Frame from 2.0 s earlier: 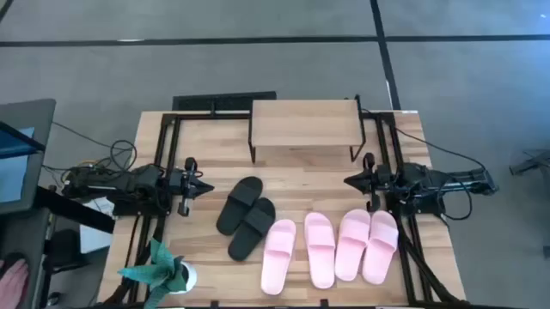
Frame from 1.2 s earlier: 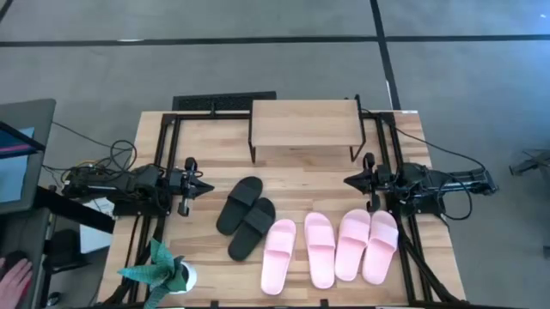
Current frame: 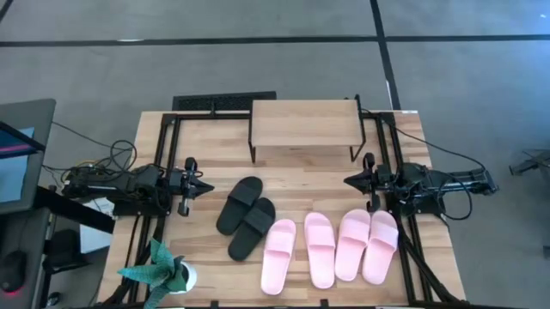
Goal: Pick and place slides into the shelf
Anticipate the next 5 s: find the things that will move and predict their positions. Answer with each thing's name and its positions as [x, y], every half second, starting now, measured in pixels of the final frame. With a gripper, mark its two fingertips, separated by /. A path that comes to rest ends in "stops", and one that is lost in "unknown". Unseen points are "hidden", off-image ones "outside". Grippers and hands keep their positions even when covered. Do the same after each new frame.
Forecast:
robot's left gripper: [214, 189]/[214, 189] [214, 189]/[214, 189] [211, 173]/[211, 173] [210, 161]/[210, 161] [212, 172]/[212, 172] [222, 175]/[222, 175] [240, 187]/[240, 187] [243, 198]/[240, 202] [243, 195]/[239, 202] [246, 194]/[243, 201] [246, 186]/[246, 187]
robot's right gripper: [344, 181]/[344, 180] [344, 181]/[344, 180] [351, 172]/[351, 172] [353, 169]/[353, 169] [353, 157]/[353, 157] [339, 161]/[338, 161] [337, 157]/[337, 157] [339, 160]/[337, 156] [340, 163]/[338, 159] [339, 167]/[337, 163] [340, 171]/[337, 168]

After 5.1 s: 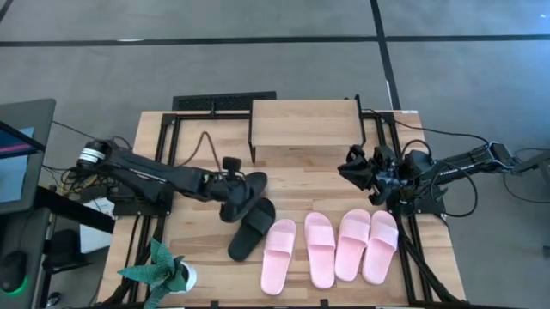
black slide sandal: [243, 197] [260, 166] [284, 136] [295, 123] stops
robot's left gripper: [246, 182]/[246, 182] [258, 155]/[258, 155] [283, 117]/[283, 117] [294, 112]/[294, 112] [293, 103]/[293, 103] [293, 104]/[293, 104] [293, 107]/[294, 109] [293, 105]/[294, 110] [293, 104]/[294, 112] [297, 106]/[299, 114] [261, 133]/[262, 143]
robot's right gripper: [339, 172]/[337, 168] [339, 172]/[337, 168] [342, 179]/[339, 175] [346, 190]/[343, 186] [347, 192]/[344, 188] [347, 192]/[343, 188] [347, 192]/[343, 188] [347, 192]/[344, 188] [347, 192]/[343, 188] [346, 192]/[343, 188] [332, 192]/[330, 188]

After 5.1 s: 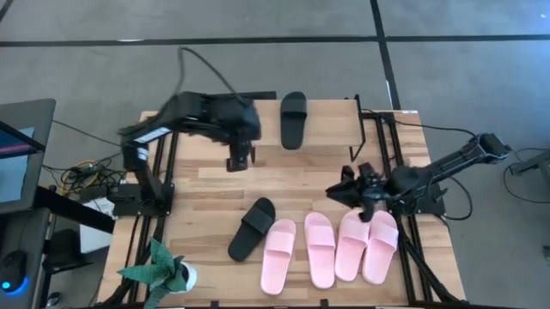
robot's left gripper: [252, 139]/[252, 149] [208, 131]/[208, 143] [175, 116]/[176, 128] [155, 114]/[156, 126] [123, 109]/[123, 122] [119, 109]/[119, 121] [119, 109]/[119, 121] [119, 109]/[119, 121] [119, 109]/[119, 121] [118, 107]/[119, 119] [132, 114]/[133, 126]
robot's right gripper: [326, 194]/[324, 191] [278, 217]/[279, 212] [255, 229]/[255, 224] [242, 224]/[243, 220] [239, 231]/[240, 227] [242, 233]/[245, 229] [243, 235]/[250, 223] [247, 228]/[253, 217] [250, 227]/[254, 218] [253, 228]/[258, 221] [255, 226]/[259, 221]

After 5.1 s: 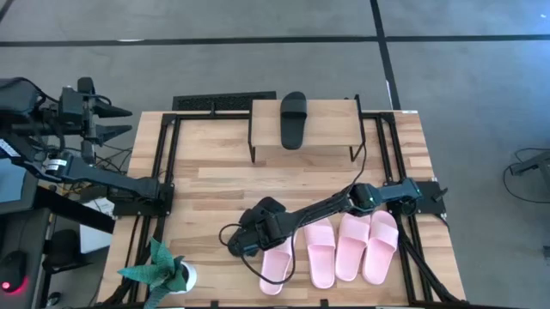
black slide sandal: [253, 227] [253, 225] [248, 226] [247, 222] [247, 216] [253, 207] [253, 213] [253, 220] stops
robot's right gripper: [256, 226]/[259, 221] [258, 220]/[258, 220] [253, 218]/[253, 217] [251, 213]/[251, 213] [251, 209]/[251, 209] [254, 198]/[254, 198] [254, 207]/[254, 207] [254, 213]/[254, 213] [252, 216]/[254, 211] [253, 221]/[258, 212] [260, 214]/[263, 209]

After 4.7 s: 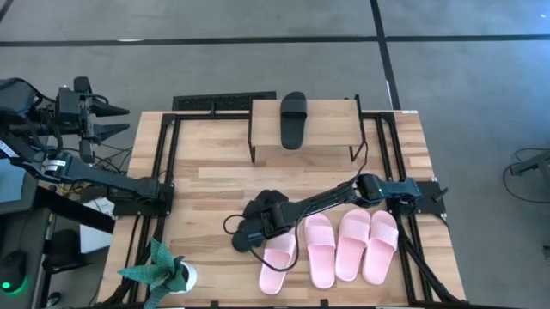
black slide sandal: [253, 220] [253, 218] [247, 223] [255, 212] [271, 191] [282, 168] [310, 155] [326, 143] [330, 130] [329, 119] [329, 113]
robot's left gripper: [133, 113]/[134, 125] [133, 113]/[134, 125] [133, 113]/[134, 125] [133, 113]/[134, 125] [132, 111]/[134, 124] [131, 104]/[133, 116] [131, 103]/[133, 115] [155, 94]/[159, 105] [192, 89]/[196, 101] [211, 82]/[216, 95] [230, 88]/[236, 99]
robot's right gripper: [257, 218]/[263, 209] [259, 212]/[260, 211] [255, 211]/[255, 211] [265, 198]/[265, 198] [283, 176]/[283, 176] [291, 151]/[291, 151] [321, 137]/[321, 137] [345, 132]/[345, 132] [351, 113]/[351, 113] [335, 106]/[335, 106] [336, 99]/[336, 99]

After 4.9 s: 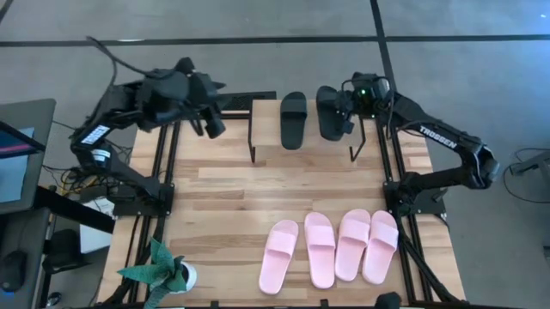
black slide sandal: [330, 113] [326, 114] [322, 116] [321, 117] stops
robot's left gripper: [225, 86]/[231, 97] [236, 86]/[242, 97] stops
robot's right gripper: [335, 100]/[335, 100] [329, 102]/[329, 102] [327, 102]/[327, 102] [323, 104]/[323, 104] [323, 105]/[323, 104] [324, 108]/[324, 105] [321, 111]/[321, 108] [317, 113]/[317, 110] [320, 112]/[320, 110] [318, 112]/[320, 107] [318, 109]/[319, 103]

